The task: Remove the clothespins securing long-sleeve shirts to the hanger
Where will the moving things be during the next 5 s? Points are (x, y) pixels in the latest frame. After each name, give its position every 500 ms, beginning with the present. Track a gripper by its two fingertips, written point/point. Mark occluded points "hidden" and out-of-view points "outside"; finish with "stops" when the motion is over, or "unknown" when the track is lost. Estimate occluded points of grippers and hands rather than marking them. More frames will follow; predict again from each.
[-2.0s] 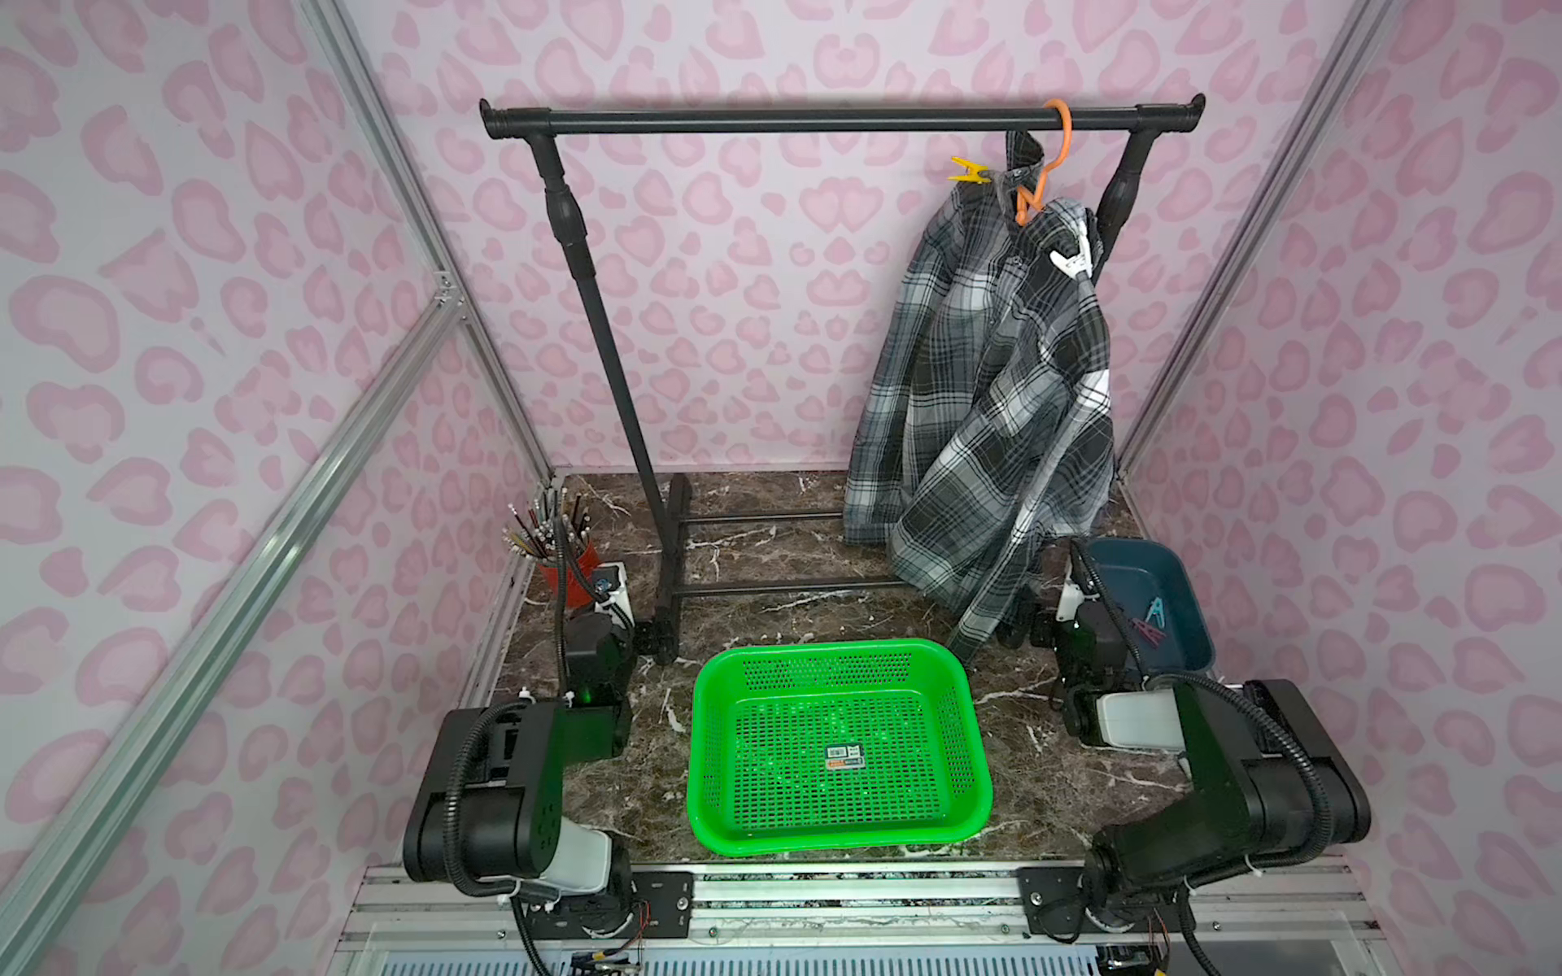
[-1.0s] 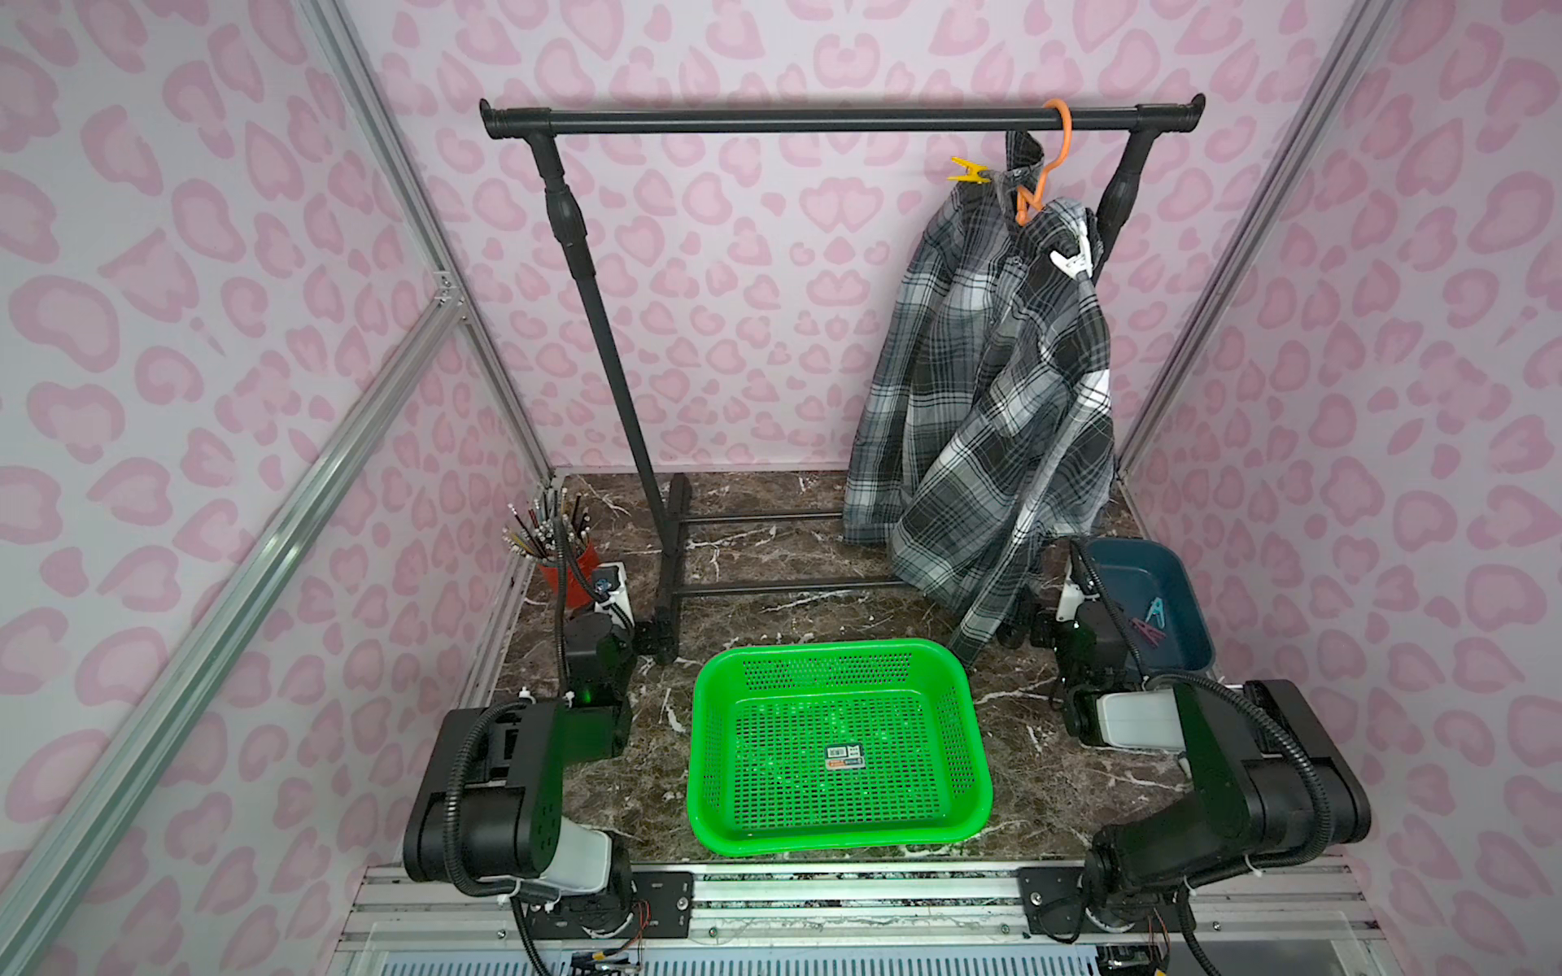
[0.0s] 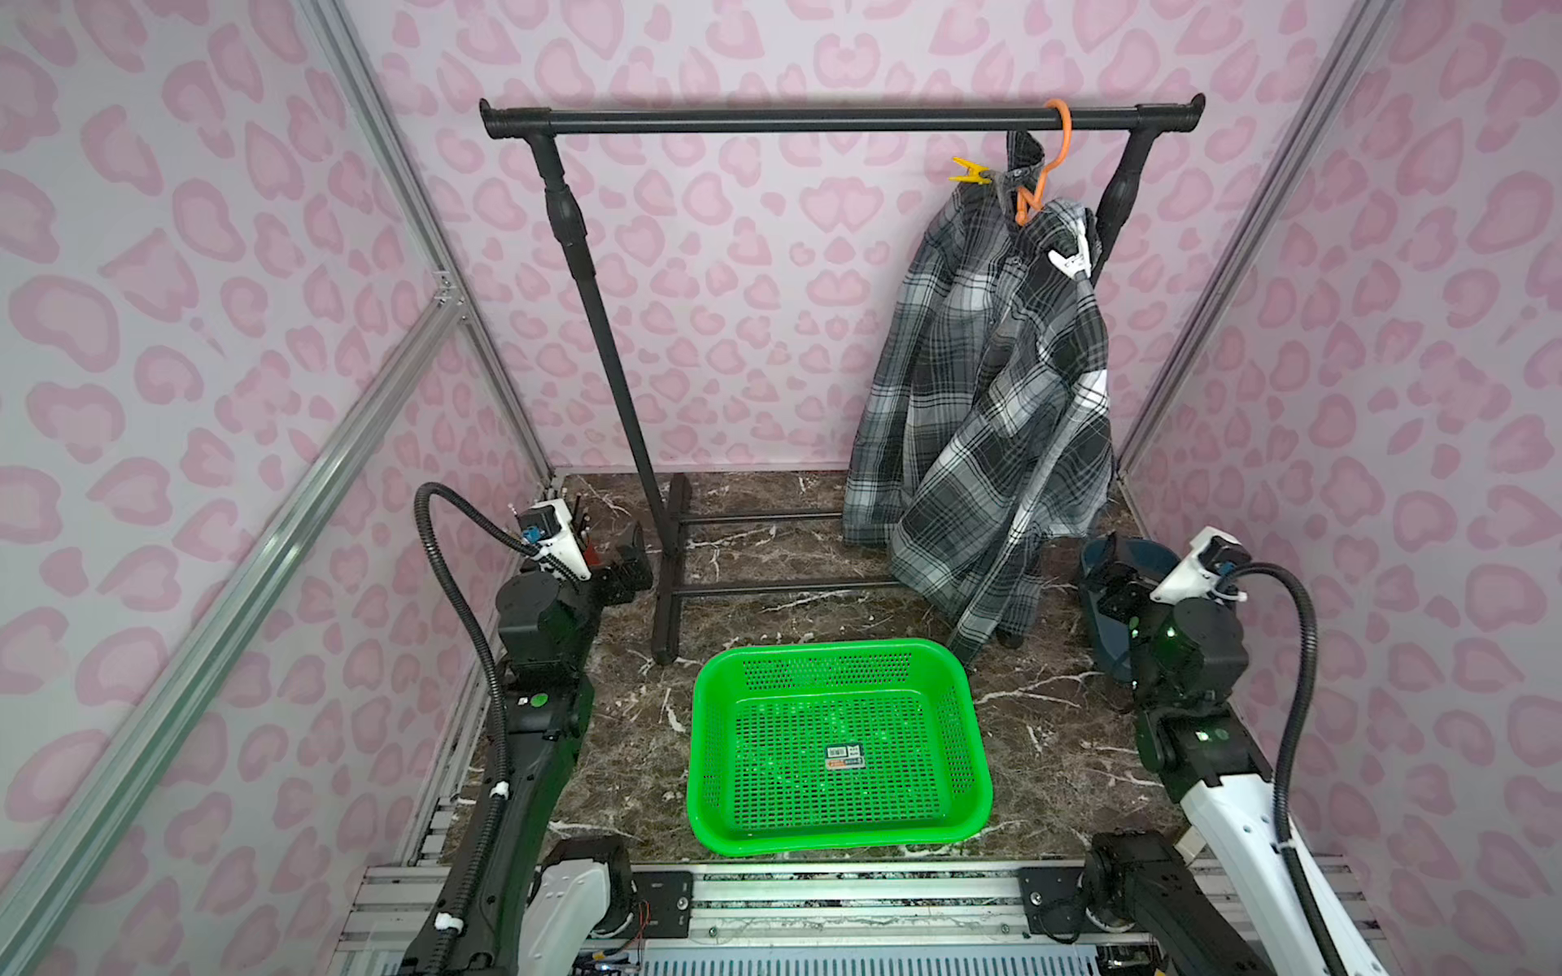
grey plaid shirt: (984, 415) (984, 415) (984, 415) (984, 415) (988, 424) (986, 397) (975, 413) (964, 420) (958, 412) (952, 425) (942, 427)
orange hanger: (1032, 215) (1032, 215) (1032, 215) (1032, 215) (1021, 224) (1020, 170) (996, 199) (978, 212) (966, 201) (952, 217) (934, 233)
white clothespin: (1071, 256) (1071, 256) (1071, 256) (1071, 256) (1067, 245) (1080, 196) (1054, 222) (1039, 233) (1035, 228) (1025, 244) (1012, 254)
yellow clothespin: (969, 171) (969, 171) (969, 171) (969, 171) (962, 189) (955, 147) (930, 172) (905, 185) (885, 173) (871, 185) (844, 206)
robot's left gripper: (573, 534)/(638, 524) (639, 454)/(687, 454) (681, 441)/(724, 450) (695, 433)/(734, 443) (705, 435)/(741, 444) (728, 438)/(763, 448) (750, 430)/(785, 439) (775, 415)/(809, 422) (783, 417)/(817, 422) (784, 399)/(818, 401) (785, 392)/(819, 391)
robot's right gripper: (1109, 533)/(1174, 559) (1126, 413)/(1206, 427) (1086, 290)/(1172, 284) (1049, 326)/(1080, 323) (1062, 303)/(1073, 301) (1081, 247)/(1091, 245) (1055, 273)/(1065, 270) (1045, 300)/(1054, 296) (1046, 272)/(1056, 268) (1031, 297)/(1040, 293) (1018, 304)/(1027, 300)

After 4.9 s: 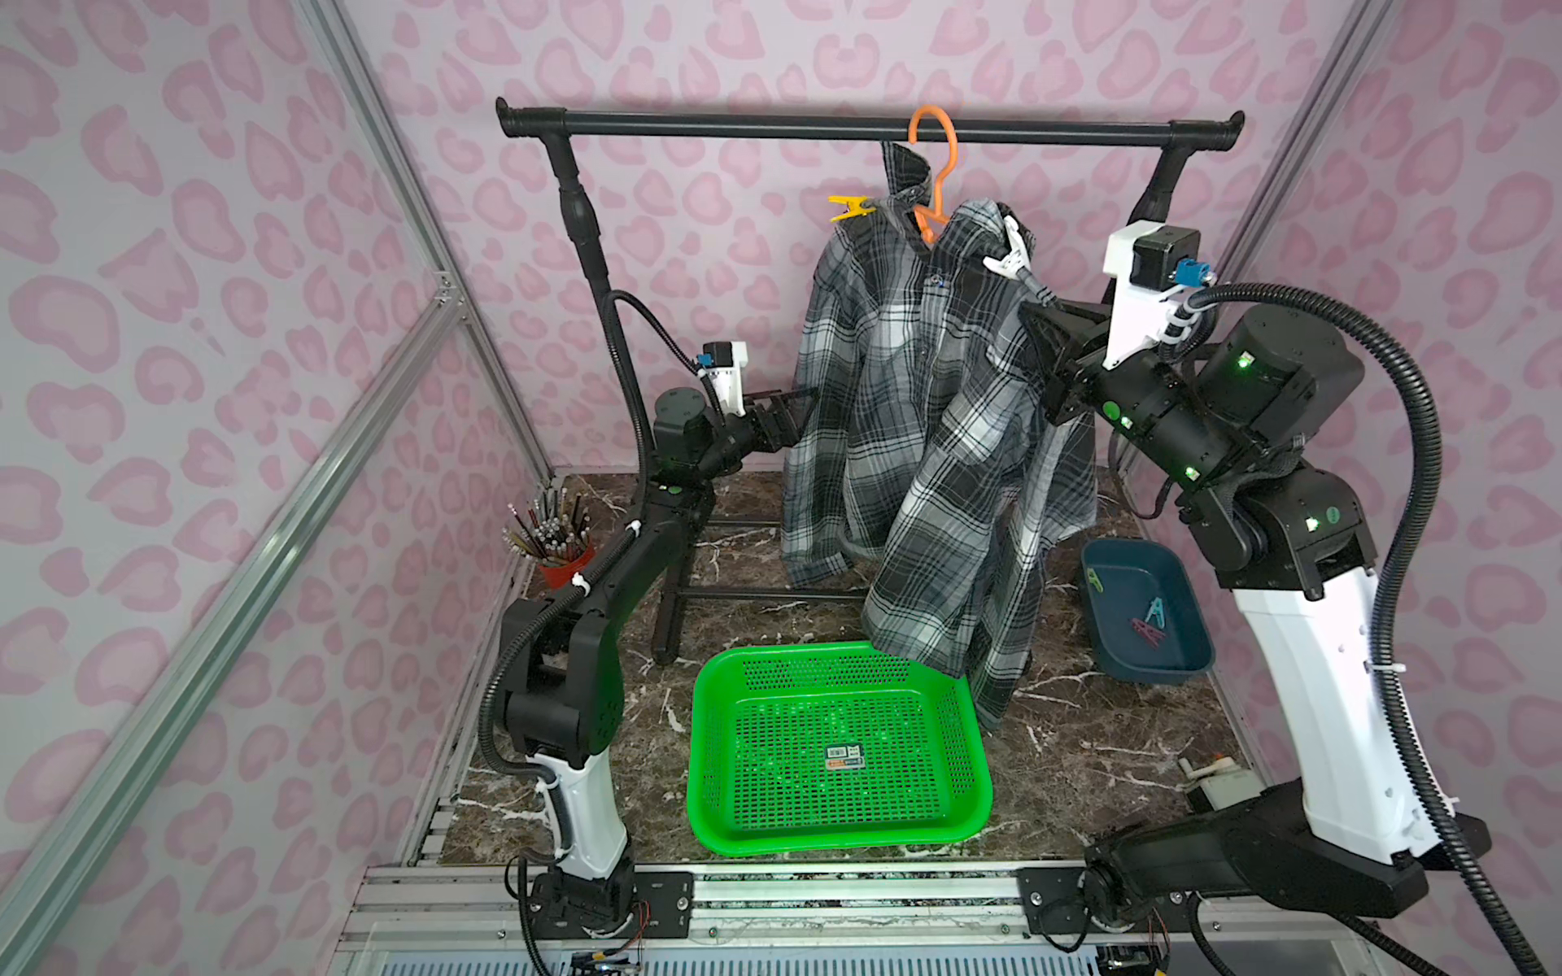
grey plaid shirt: (942, 427) (942, 429) (913, 434) (874, 427) (815, 395) (800, 467) (819, 572) (838, 614) (864, 643) (869, 666) (863, 676)
orange hanger: (935, 234) (930, 227) (891, 244) (840, 232) (757, 183) (753, 270) (772, 391) (796, 454) (826, 477) (809, 514) (795, 536)
white clothespin: (1008, 254) (1027, 256) (1010, 273) (971, 264) (886, 217) (892, 310) (875, 420) (883, 485) (905, 503) (891, 528) (874, 548)
yellow clothespin: (849, 207) (825, 200) (759, 222) (698, 207) (608, 173) (596, 248) (649, 367) (684, 427) (722, 448) (715, 491) hidden
robot's left gripper: (784, 393)/(819, 392) (770, 399)/(806, 398) (756, 396)/(797, 395) (814, 396)/(822, 408) (852, 395)/(852, 412) (855, 476)/(864, 498) (845, 598)/(860, 609) (796, 606)/(831, 616) (720, 617)/(781, 632) (725, 554)/(777, 580) (754, 488)/(801, 511)
robot's right gripper: (1018, 306)/(1027, 301) (1036, 311)/(1045, 306) (1020, 335)/(1026, 328) (976, 327)/(982, 320) (908, 276)/(915, 266) (903, 363)/(910, 354) (888, 457)/(893, 450) (906, 508)/(910, 501) (926, 536)/(930, 530) (908, 559)/(911, 553) (894, 577)/(897, 571)

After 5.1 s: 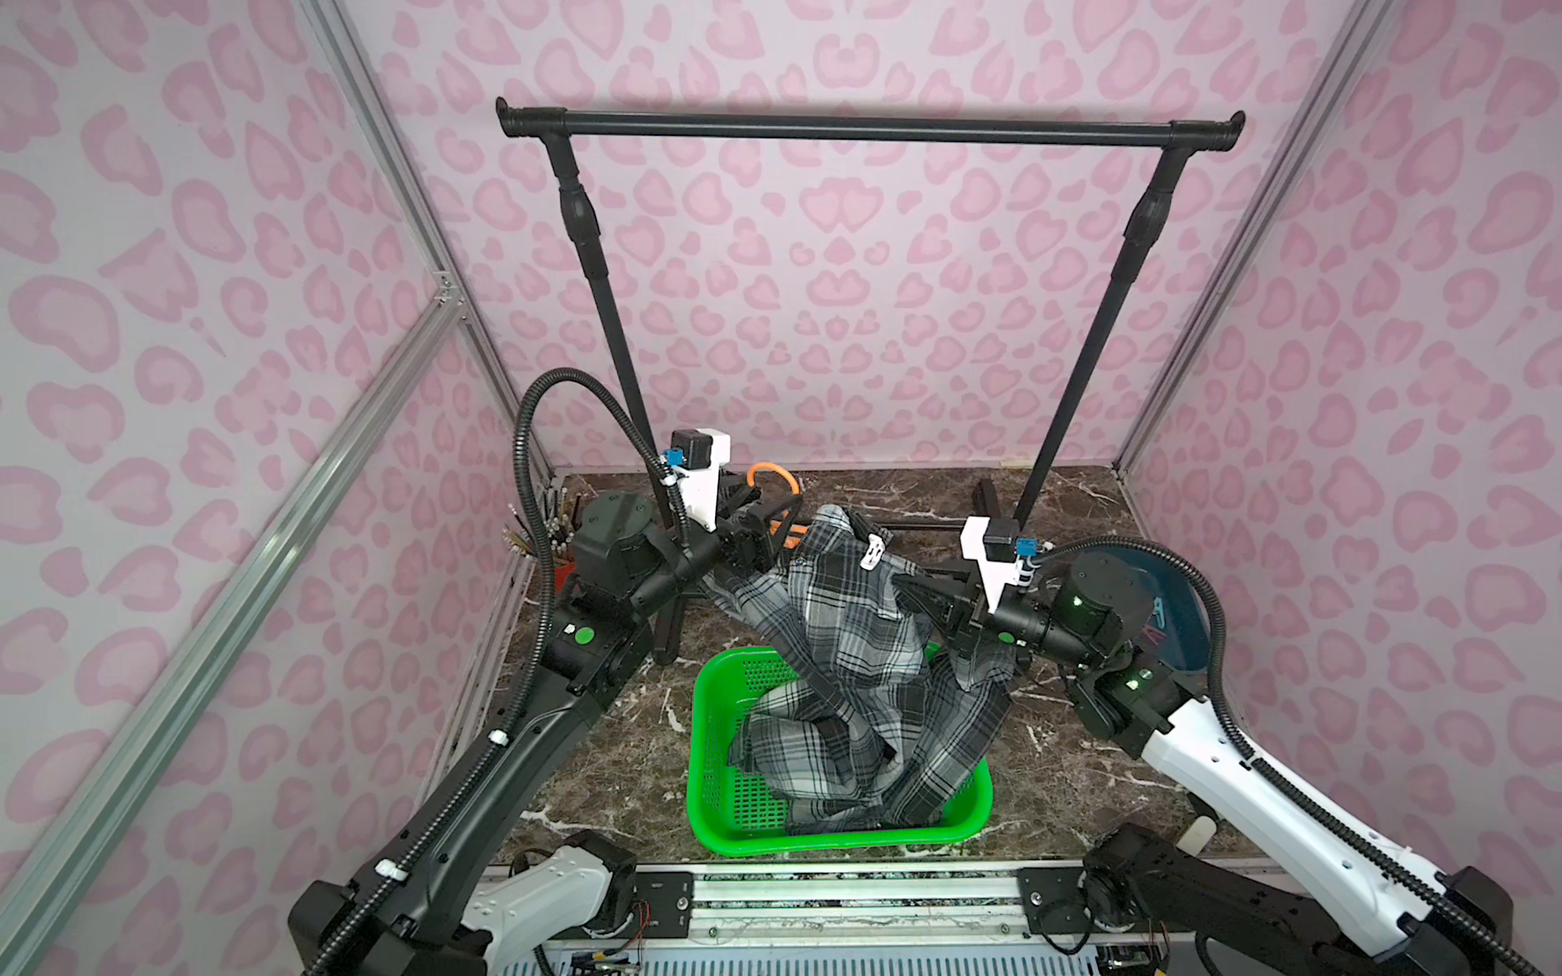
white clothespin: (871, 551) (867, 545) (864, 540) (862, 541) (859, 554) (857, 561) (854, 564) (847, 564) (931, 515) (1114, 515) (1152, 586)
robot's left gripper: (756, 479)/(801, 499) (797, 485)/(802, 488) (797, 483)/(803, 486) (785, 493)/(790, 496) (777, 513)/(783, 515) (777, 519)/(783, 521) (779, 522)/(785, 525) stops
robot's right gripper: (893, 580)/(895, 573) (888, 578)/(891, 572) (874, 583)/(877, 576) (858, 622)/(879, 579) (884, 593)/(913, 538) (838, 601)/(855, 554) (838, 580)/(846, 561) (834, 571)/(837, 567) (907, 486)/(911, 482) (1124, 501)/(1130, 502) (1162, 580)/(1166, 582)

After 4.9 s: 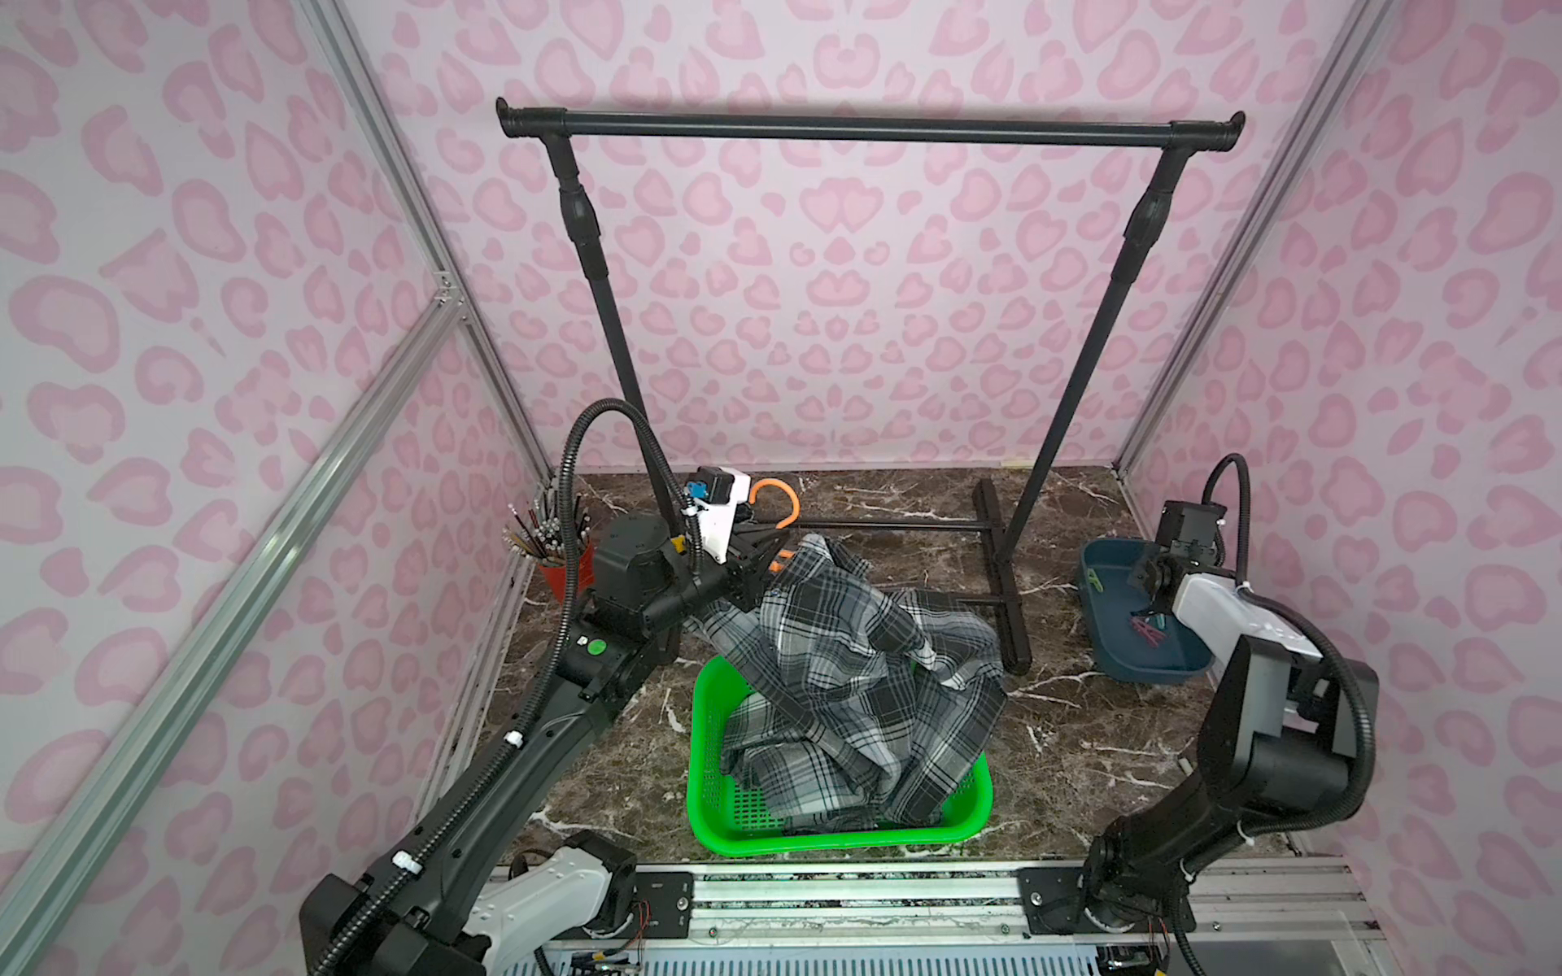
orange hanger: (783, 561) (783, 567) (785, 569) (786, 569) (788, 571) (827, 559) (888, 551) (906, 555) (886, 561) (880, 558) (883, 547)
yellow clothespin: (679, 544) (680, 548) hidden hidden hidden hidden (783, 505) (790, 509) (765, 529) stops
robot's left gripper: (783, 530)/(788, 533) (784, 534)/(789, 537) (785, 538)/(790, 541) (786, 538)/(791, 541) (788, 540)/(793, 543) (772, 516)/(815, 546) (714, 473)/(746, 507) (745, 477)/(740, 512) (750, 489)/(768, 525) (748, 512)/(768, 554) (744, 510)/(769, 554)
robot's right gripper: (1169, 574)/(1173, 576) (1146, 538)/(1177, 551) (982, 496)/(1035, 486) (840, 589)/(861, 544) (811, 598)/(815, 590) (853, 584)/(855, 582) (914, 583)/(916, 580) (927, 578)/(929, 575) (909, 589)/(910, 586) (911, 577)/(912, 575) (902, 577)/(902, 574)

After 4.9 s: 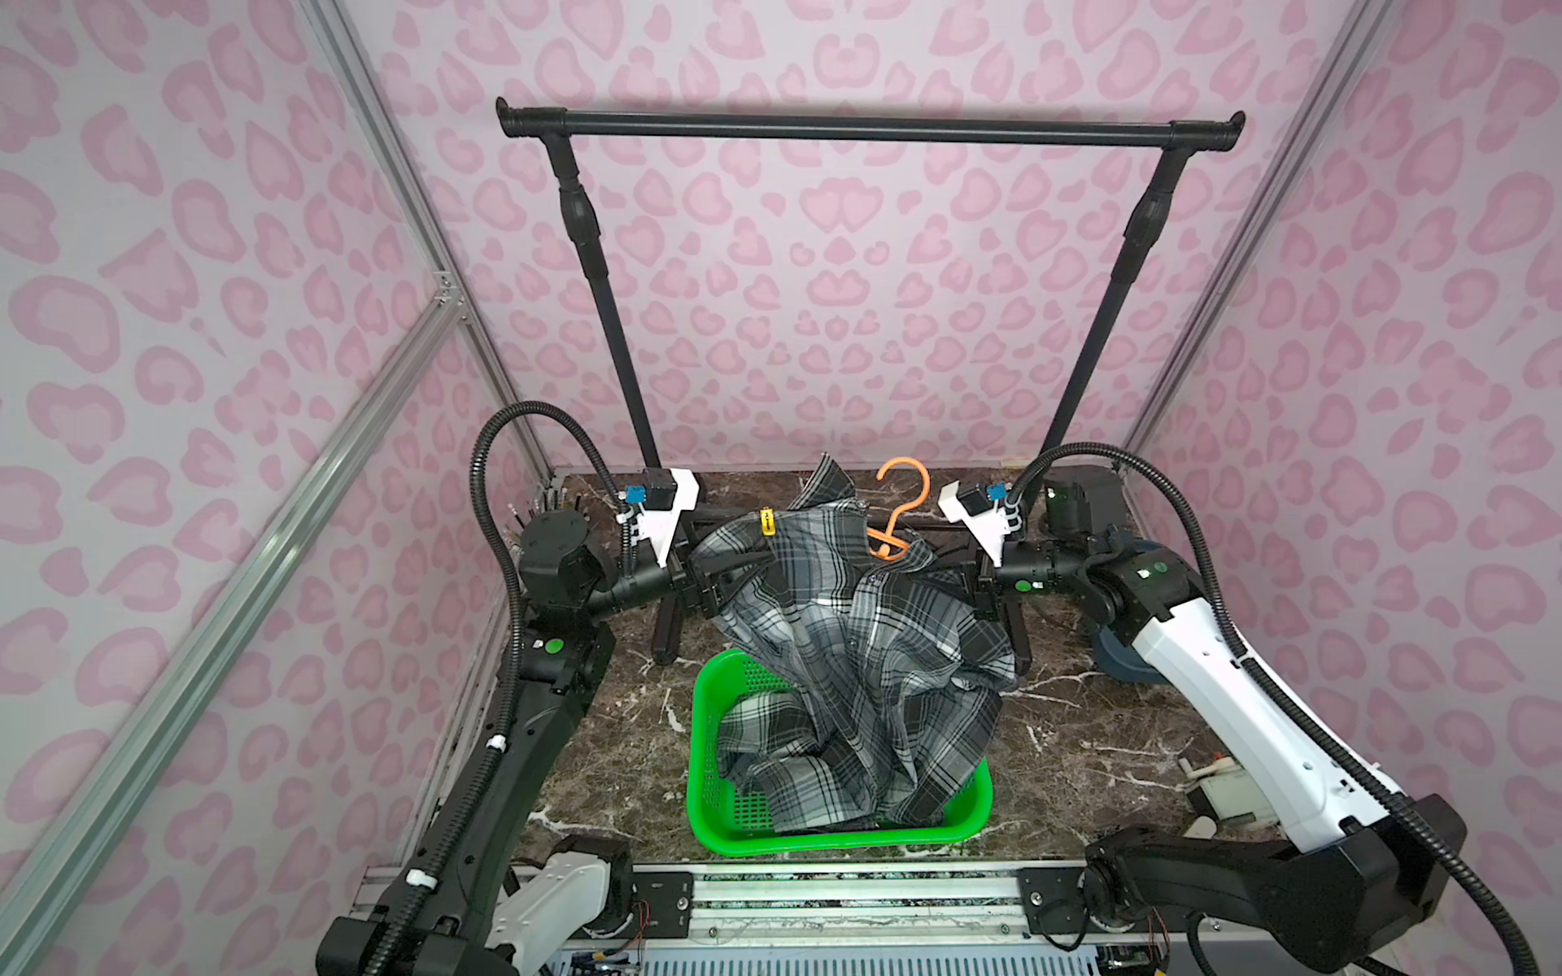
grey plaid shirt: (857, 664) (851, 671) (848, 675) (847, 676) (844, 701) (842, 726) stops
orange hanger: (886, 544) (872, 558) (868, 567) (869, 569) (853, 617) (839, 668) stops
yellow clothespin: (766, 522) (752, 536) (754, 558) (757, 562) (755, 559) (754, 554) (753, 539) (752, 533) stops
robot's left gripper: (746, 514)/(770, 557) (753, 521)/(767, 545) (755, 535)/(766, 554) (758, 538)/(761, 542) (753, 521)/(756, 526) (749, 527)/(752, 532) (745, 502)/(749, 504) (744, 503)/(748, 505) (744, 506)/(748, 507) (747, 508)/(751, 510) (719, 494)/(766, 519)
robot's right gripper: (908, 573)/(908, 571) (895, 587)/(895, 584) (895, 588)/(895, 585) (895, 591)/(895, 589) (870, 626)/(871, 624) (871, 690)/(883, 668) (837, 614)/(866, 576) (751, 555)/(801, 501) (722, 543)/(748, 511) (732, 531)/(732, 531) (734, 535)/(738, 530)

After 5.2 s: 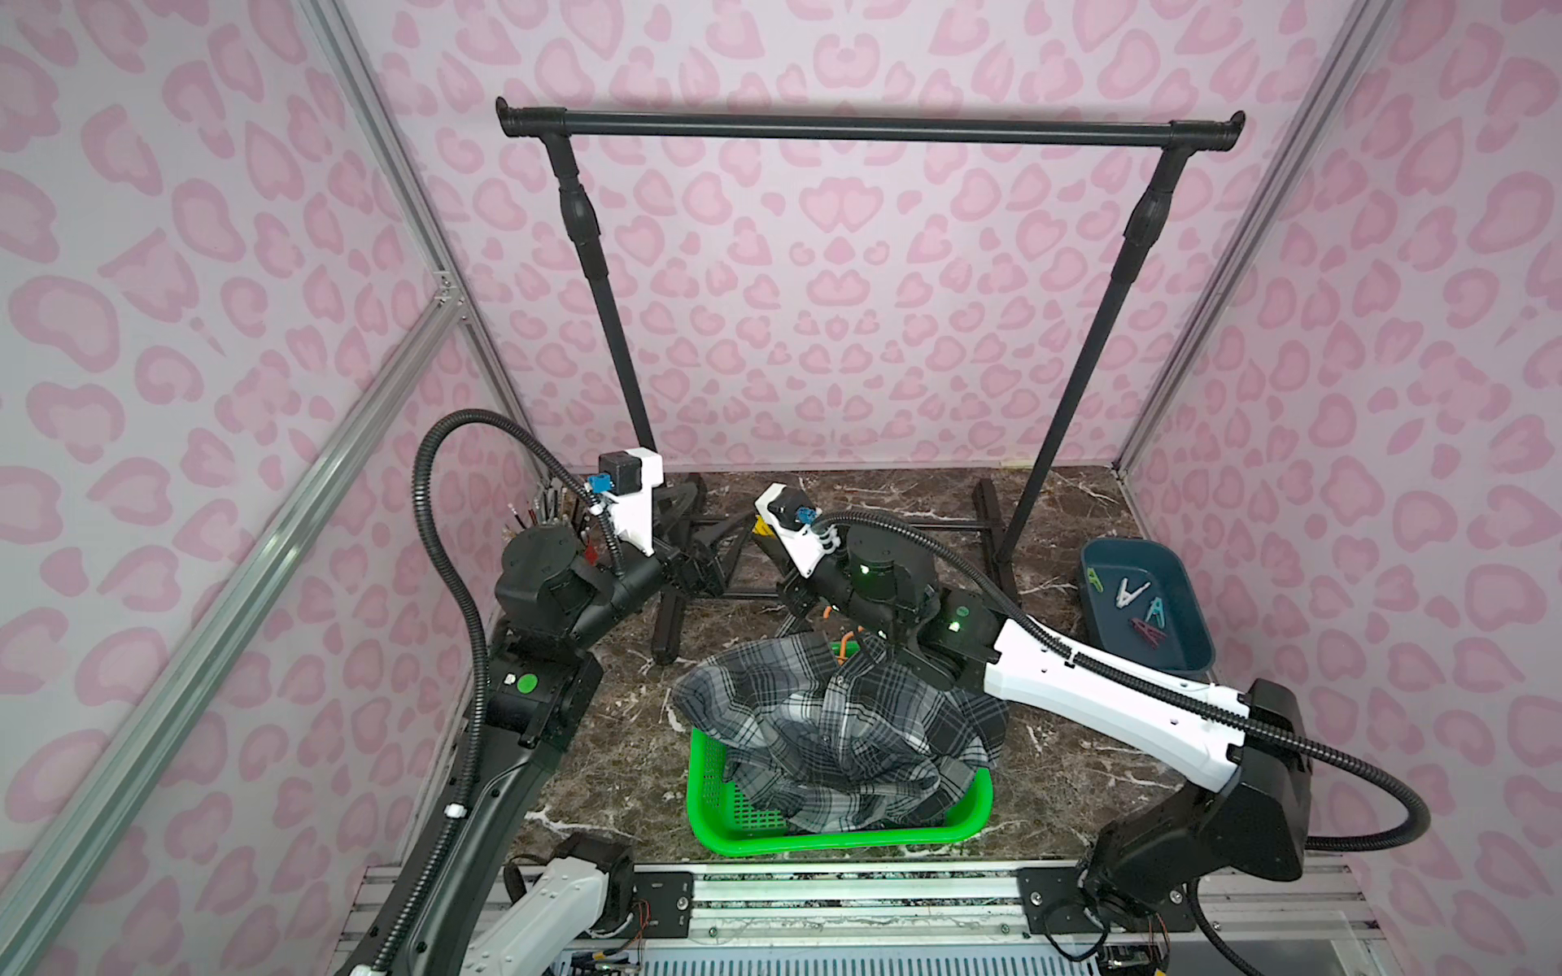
grey plaid shirt: (842, 725) (842, 725) (842, 725) (842, 725) (842, 725) (842, 725) (842, 723) (840, 712) (865, 673) (882, 649) (886, 640)
orange hanger: (842, 671) (842, 671) (842, 671) (842, 671) (842, 671) (842, 671) (841, 666) (838, 644) (870, 587) (901, 553) (910, 544)
yellow clothespin: (761, 525) (1050, 461) hidden hidden hidden (1135, 588) (1135, 588) (1135, 588) (1135, 588) hidden hidden
robot's left gripper: (697, 488)/(753, 516) (669, 482)/(730, 502) (672, 485)/(728, 502) (677, 496)/(731, 513) (677, 497)/(730, 511) (676, 497)/(728, 510) (676, 500)/(728, 512) (676, 502)/(728, 514) (695, 517)/(737, 530) (721, 544)/(757, 557) (741, 553)/(766, 559)
robot's right gripper: (754, 533)/(759, 529) (1038, 471)/(1044, 471) (1144, 555)/(1149, 558) (1130, 555)/(1157, 571) (977, 497)/(1012, 508) (854, 616)/(878, 616) (833, 627)/(844, 628) (829, 599)/(830, 598) (879, 529)/(880, 529) (908, 512)/(909, 511) (923, 501)/(924, 499)

